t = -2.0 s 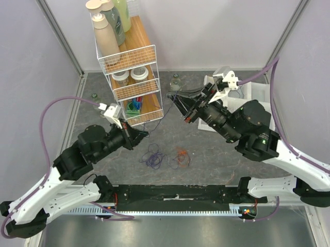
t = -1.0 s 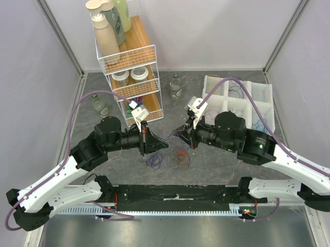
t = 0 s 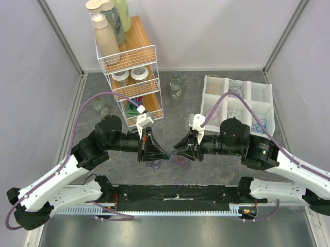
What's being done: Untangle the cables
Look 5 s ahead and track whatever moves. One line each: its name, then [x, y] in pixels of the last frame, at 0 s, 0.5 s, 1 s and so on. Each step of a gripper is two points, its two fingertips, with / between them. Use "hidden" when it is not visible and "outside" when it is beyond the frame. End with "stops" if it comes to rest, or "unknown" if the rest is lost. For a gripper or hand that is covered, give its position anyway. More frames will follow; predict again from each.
purple cable: [177, 165] [174, 172] [179, 169] [179, 182] [178, 193] [176, 192] [174, 191] [174, 191] [172, 190] stops
robot's left gripper: [169, 157]/[169, 157] [169, 158]/[169, 158] [174, 149]/[174, 149] [177, 180]/[177, 180] [179, 180]/[181, 181] [168, 167]/[175, 172] [156, 157]/[163, 162] [155, 157]/[162, 162] stops
robot's right gripper: [172, 152]/[173, 148] [169, 157]/[170, 149] [191, 137]/[204, 126] [190, 167]/[203, 160] [182, 187]/[192, 182] [177, 195]/[186, 192] [166, 196]/[175, 194] [172, 193]/[172, 193] [179, 187]/[179, 187] [173, 192]/[184, 188] [173, 190]/[179, 189]

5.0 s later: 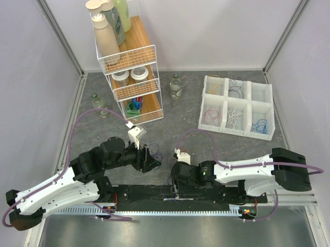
purple cable: [171, 189] [171, 187] [188, 134] [212, 115] [204, 115] [200, 111] [206, 102] [201, 102] [180, 118] [158, 134] [146, 143]
coiled purple cable: [156, 155] [156, 155] [161, 154] [180, 143] [184, 143] [186, 145] [176, 149] [162, 152] [157, 156] [151, 160] [149, 161]
orange cable: [182, 156] [182, 156] [182, 152] [197, 139] [199, 141] [201, 140] [201, 137] [199, 135] stops
thin dark cable: [157, 154] [157, 154] [162, 152] [179, 142] [185, 142] [186, 146] [175, 151] [159, 152] [155, 154] [151, 156] [150, 156]
robot's left gripper: [153, 157]/[160, 162] [153, 157]/[160, 162] [155, 154]/[162, 159] [163, 155]/[171, 161] [170, 137]/[178, 143] [187, 128]/[195, 137] [176, 133]/[176, 133] [137, 136]/[137, 136] [136, 131]/[136, 131] [137, 126]/[137, 126] [144, 112]/[144, 112]
robot's right gripper: [172, 190]/[179, 189] [178, 186]/[178, 186] [214, 110]/[214, 110] [236, 85]/[236, 85] [213, 99]/[213, 99] [201, 105]/[201, 105] [207, 95]/[207, 95] [213, 99]/[213, 99] [200, 136]/[204, 136] [181, 150]/[189, 144] [154, 150]/[159, 138]

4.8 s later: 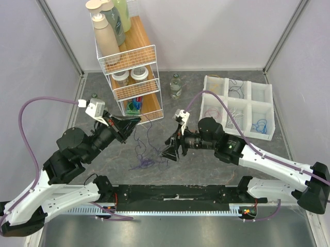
purple cable: [144, 144] [151, 141] [157, 138] [174, 113] [185, 91] [186, 86] [187, 83] [193, 81] [209, 30] [231, 55] [240, 77]
coiled purple cable: [148, 162] [152, 160] [156, 158] [159, 157] [160, 159] [160, 160] [160, 161] [158, 162] [145, 166] [142, 167] [145, 165]
thin dark cable: [148, 157] [153, 155] [157, 152] [160, 153] [161, 157] [161, 158] [161, 158] [159, 160] [148, 159] [147, 155] [150, 152]
robot's left gripper: [141, 117]/[141, 117] [146, 112]/[146, 112] [143, 113]/[143, 113] [140, 114]/[150, 120] [153, 133]/[163, 138] [165, 139]/[174, 147] [174, 139]/[184, 147] [181, 144]/[181, 144] [158, 153]/[158, 153] [163, 146]/[163, 146] [164, 144]/[164, 144]
robot's right gripper: [159, 154]/[165, 143] [150, 144]/[157, 133] [153, 122]/[153, 122] [172, 88]/[172, 88] [195, 47]/[195, 47] [196, 41]/[196, 41] [193, 33]/[193, 33] [210, 22]/[210, 22] outside [261, 3]/[261, 3] [269, 18]/[269, 18]

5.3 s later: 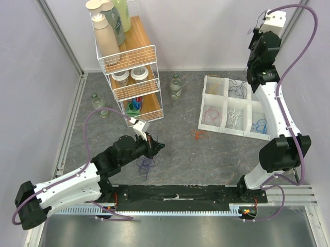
purple cable: [241, 81] [237, 87] [237, 91] [238, 91] [240, 90] [240, 90] [240, 90] stops
coiled purple cable: [146, 165] [152, 161] [155, 162] [150, 162] [153, 162] [150, 159] [152, 161] [154, 164] [155, 166] stops
thin dark cable: [151, 152] [151, 145] [150, 143] [147, 141] [147, 141] [145, 141] [147, 142] [148, 143] [150, 144] [152, 145] [153, 145]
robot's left gripper: [164, 144]/[164, 144] [162, 131]/[162, 131] [161, 127]/[161, 127] [160, 121]/[160, 121] [158, 117]/[158, 117] [153, 113]/[153, 113] [150, 114]/[150, 114] [152, 116]/[152, 116] [161, 132]/[161, 132] [165, 136]/[165, 136] [166, 137]/[166, 137]
robot's right gripper: [263, 33]/[263, 33] [249, 71]/[249, 71] [237, 88]/[237, 88] [230, 82]/[242, 84] [183, 124]/[193, 118] [154, 167]/[158, 156] [160, 146]/[160, 146] [189, 119]/[193, 118] [245, 85]/[255, 90] [257, 90]/[264, 93] [259, 91]/[262, 92]

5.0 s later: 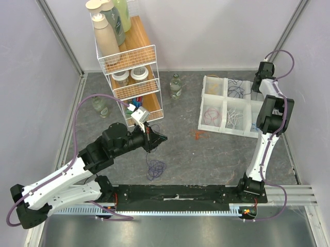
orange cable: [199, 135] [199, 135] [199, 135] [199, 135] [199, 135] [199, 135] [203, 128] [211, 113] [219, 97] hidden [255, 93]
thin dark cable: [153, 145] [153, 145] [153, 147] [153, 156] [159, 153] [167, 149] [171, 147] stops
robot's left gripper: [167, 137]/[167, 137] [168, 137]/[168, 137] [166, 139]/[166, 139] [165, 142]/[165, 142] [158, 142]/[168, 145] [160, 145]/[169, 149] [162, 146]/[170, 150] [161, 147]/[169, 150] [161, 149]/[169, 152] [158, 149]/[167, 153] [154, 160]/[163, 163]
robot's right gripper: [259, 92]/[259, 92] [261, 66]/[261, 66] [236, 87]/[236, 87] [235, 90]/[235, 90] [234, 92]/[242, 93] [205, 112]/[217, 110] [191, 136]/[203, 134] [198, 137]/[198, 137] [201, 114]/[201, 114] [257, 84]/[257, 84] [249, 90]/[259, 93]

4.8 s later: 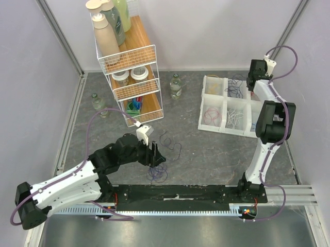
coiled purple cable: [157, 171] [157, 171] [157, 171] [157, 169] [155, 132] [193, 143] [185, 144] [167, 143] [149, 143] [147, 144] [148, 147]
thin dark cable: [171, 147] [171, 147] [168, 149] [165, 150] [170, 130] [201, 131] [194, 124] [200, 107] [209, 96] [201, 98] [217, 78]
robot's left gripper: [156, 155]/[165, 159] [149, 169]/[158, 169] [150, 169]/[154, 169] [153, 165]/[153, 165] [138, 140]/[138, 140] [134, 143]/[139, 143] [154, 149]/[163, 152] [172, 140]/[174, 141] [155, 150]/[155, 150] [150, 148]/[150, 148] [152, 150]/[152, 150]
robot's right gripper: [256, 87]/[262, 90] [198, 108]/[209, 107] [172, 159]/[179, 154] [167, 160]/[168, 160] [202, 121]/[202, 121] [213, 113]/[213, 113] [199, 105]/[199, 105] [182, 93]/[182, 93] [217, 60]/[217, 60] [196, 82]/[196, 82] [224, 56]/[224, 56]

